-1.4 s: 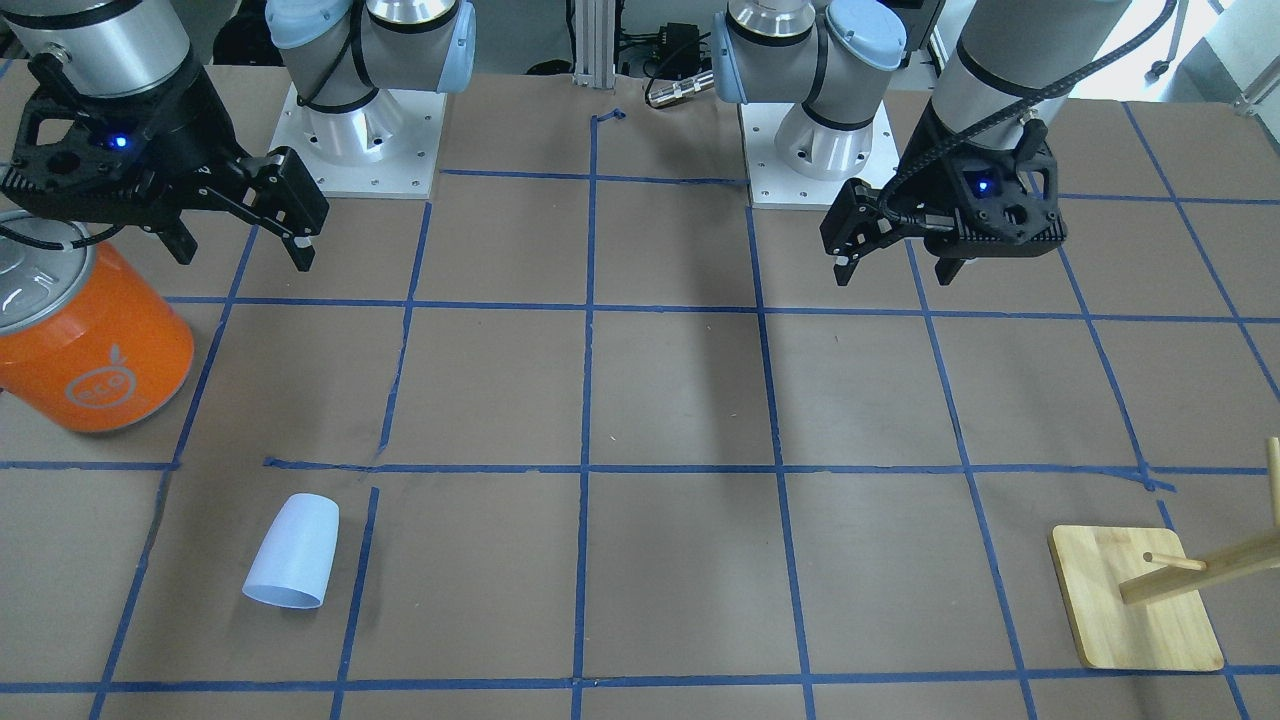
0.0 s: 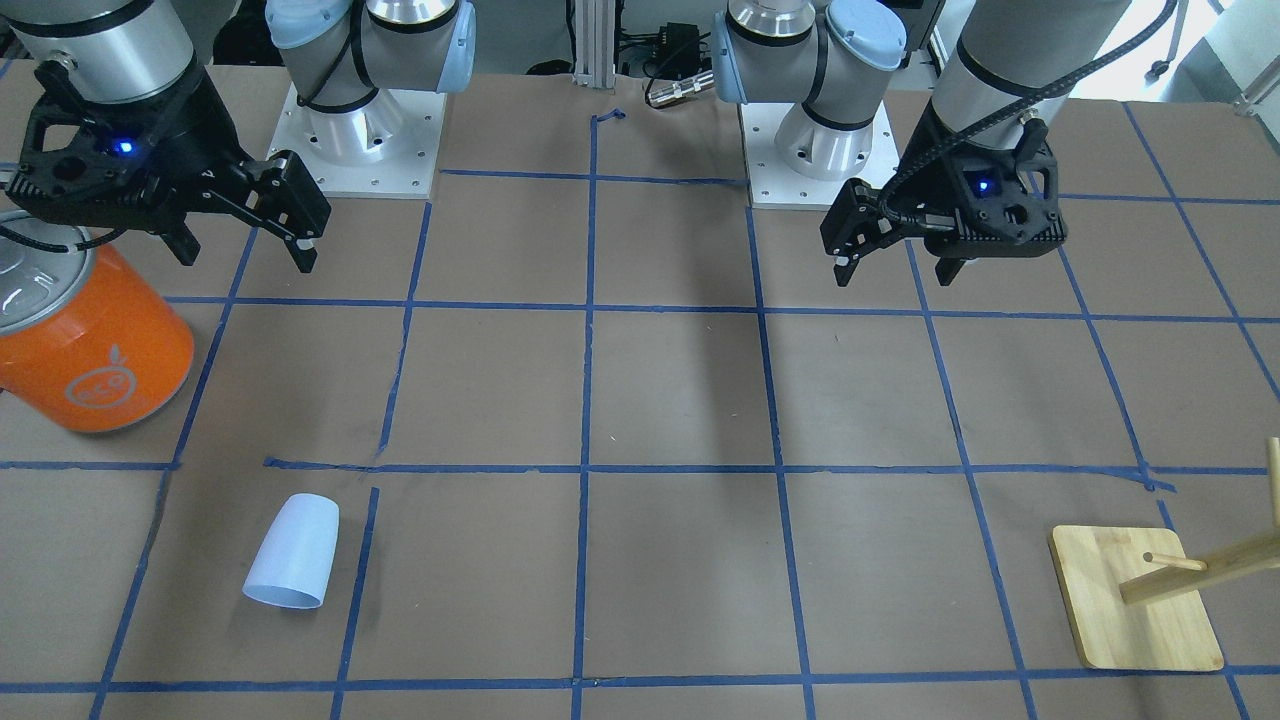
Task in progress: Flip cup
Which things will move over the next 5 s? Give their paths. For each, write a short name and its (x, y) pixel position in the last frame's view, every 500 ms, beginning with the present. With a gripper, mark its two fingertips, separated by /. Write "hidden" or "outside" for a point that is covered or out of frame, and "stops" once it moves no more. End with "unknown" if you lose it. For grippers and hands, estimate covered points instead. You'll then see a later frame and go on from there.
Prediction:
light blue cup: (294, 550) (294, 550) (294, 550) (294, 550) (294, 550) (295, 551) (298, 556) (317, 557) (360, 555) (402, 553) (466, 534)
robot's right gripper: (307, 267)/(201, 261) (308, 270)/(202, 264) (306, 373)/(203, 365) (332, 494)/(244, 487) (335, 530)/(251, 528) (341, 554)/(259, 554) (318, 567)/(292, 566) (316, 573)/(294, 573) (328, 548)/(307, 561) (407, 537)/(396, 557) (508, 527)/(504, 547)

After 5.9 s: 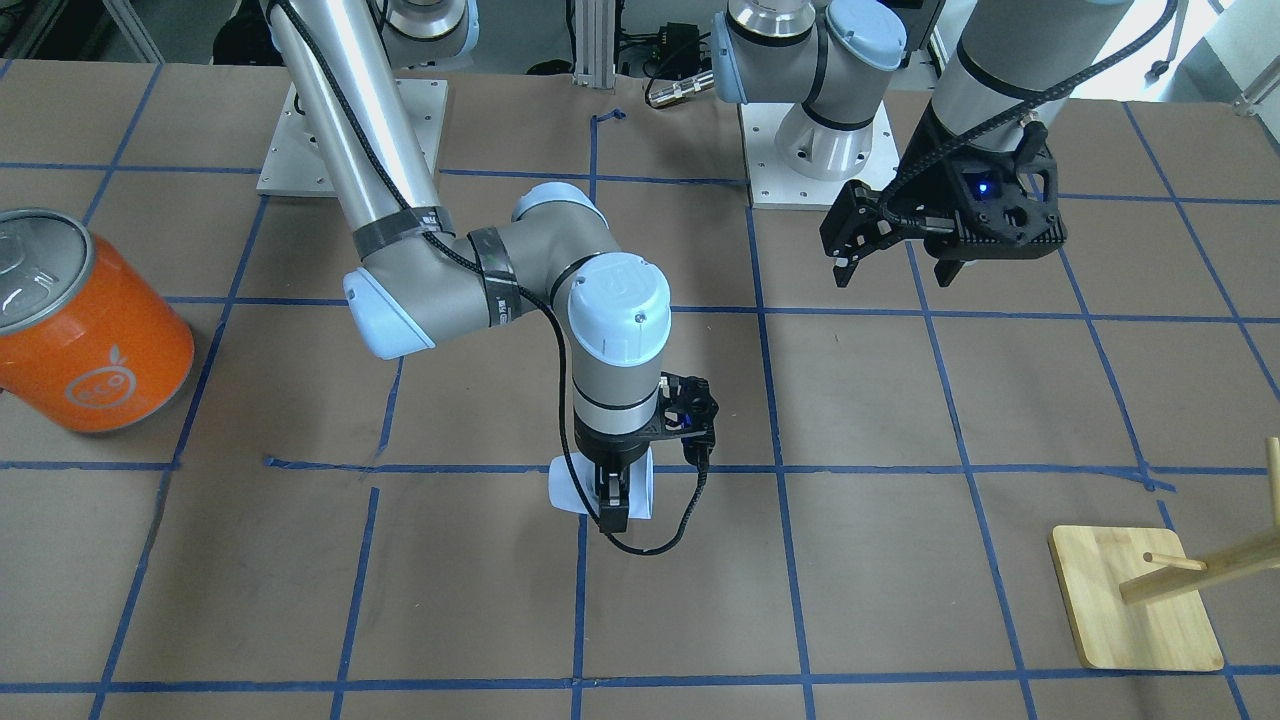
light blue cup: (600, 486) (620, 502) (629, 500) (638, 496) stops
robot's right gripper: (618, 493)/(618, 512) (631, 503)/(631, 521) (637, 498)/(637, 516) (645, 477)/(646, 519) (646, 472)/(647, 525) (635, 462)/(627, 518) (551, 406)/(506, 475) (470, 316)/(368, 372) (391, 313)/(275, 336) (375, 299)/(263, 315) (379, 302)/(269, 319)

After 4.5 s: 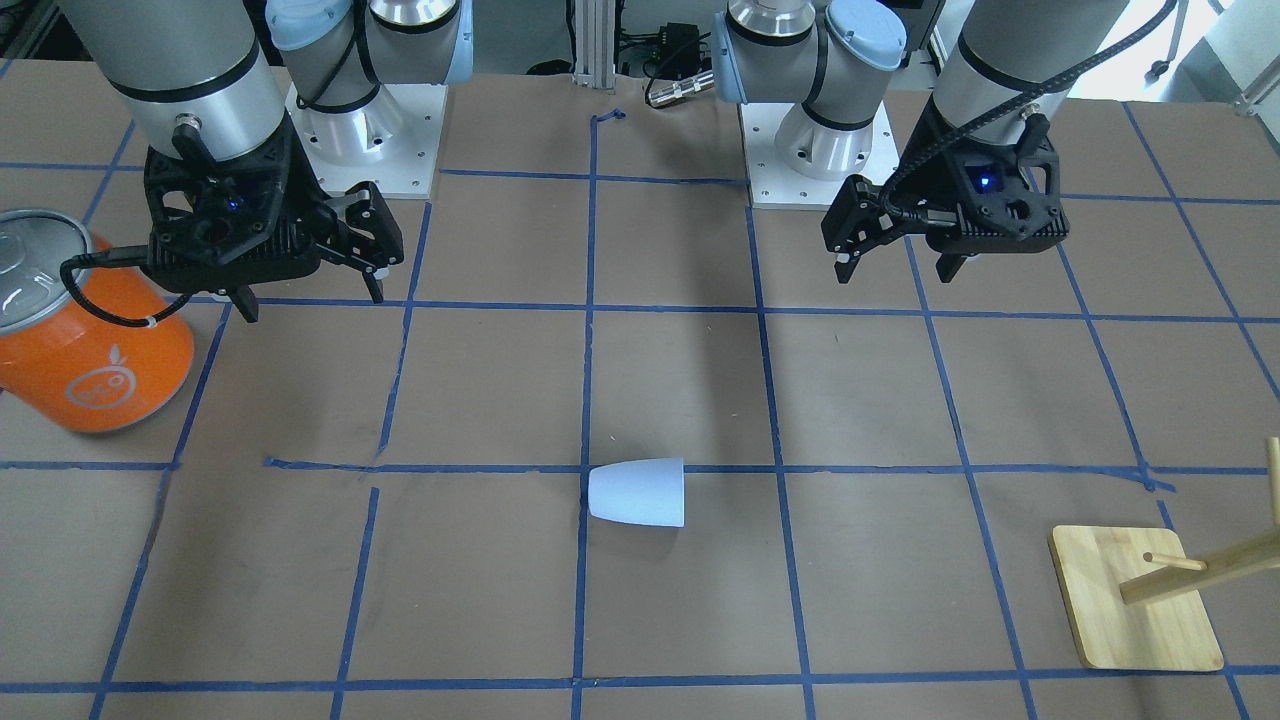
light blue cup: (636, 492) (636, 492) (636, 492) (636, 492) (636, 492) (636, 492) (647, 495) (662, 498) (719, 508) (807, 521) (886, 534)
robot's left gripper: (936, 275)/(843, 277) (929, 283)/(837, 283) (869, 359)/(787, 351) (791, 457)/(721, 447) (744, 501)/(684, 490) (701, 498)/(650, 486) (668, 495)/(629, 486) (652, 493)/(638, 490) (684, 494)/(678, 493) (800, 508)/(793, 508) (871, 547)/(864, 548)

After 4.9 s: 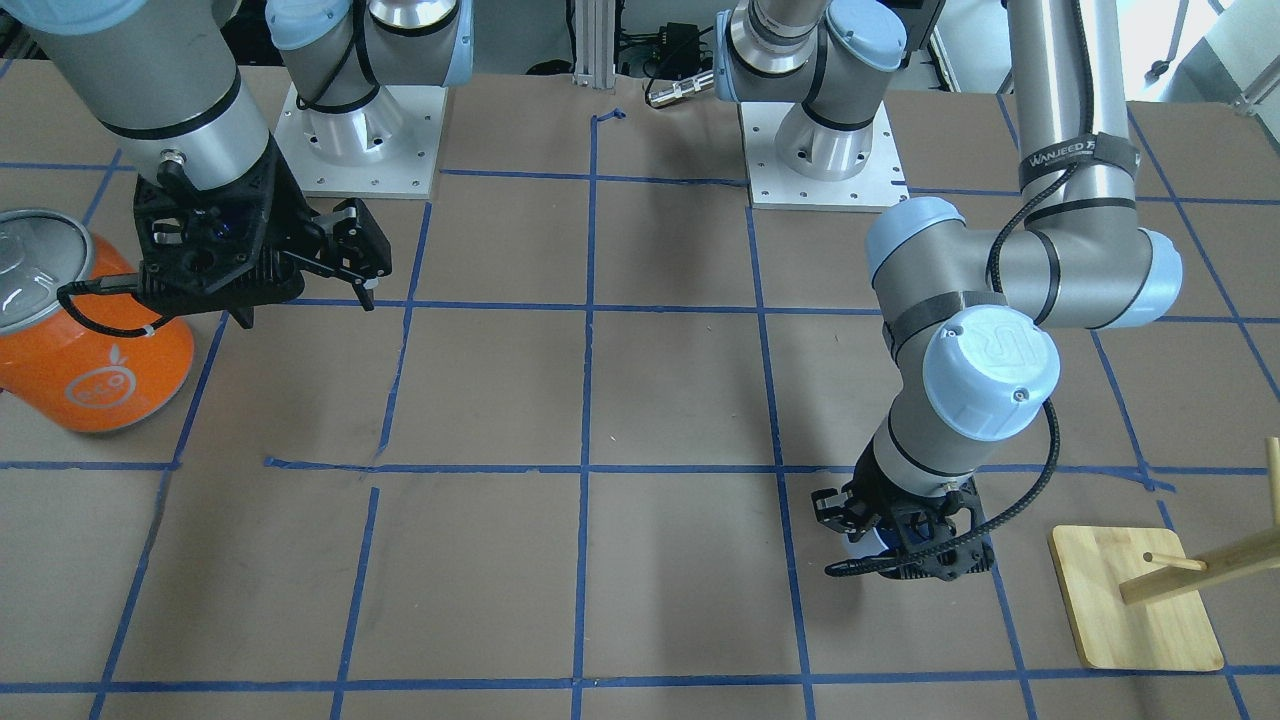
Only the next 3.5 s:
light blue cup: (884, 532) (899, 551) (912, 568) stops
robot's left gripper: (868, 541)/(861, 542) (884, 578)/(877, 579) (883, 583)/(876, 584) (887, 579)/(861, 582) (936, 547)/(850, 556) (930, 436)/(838, 442) (903, 330)/(803, 334) (835, 267)/(739, 267)

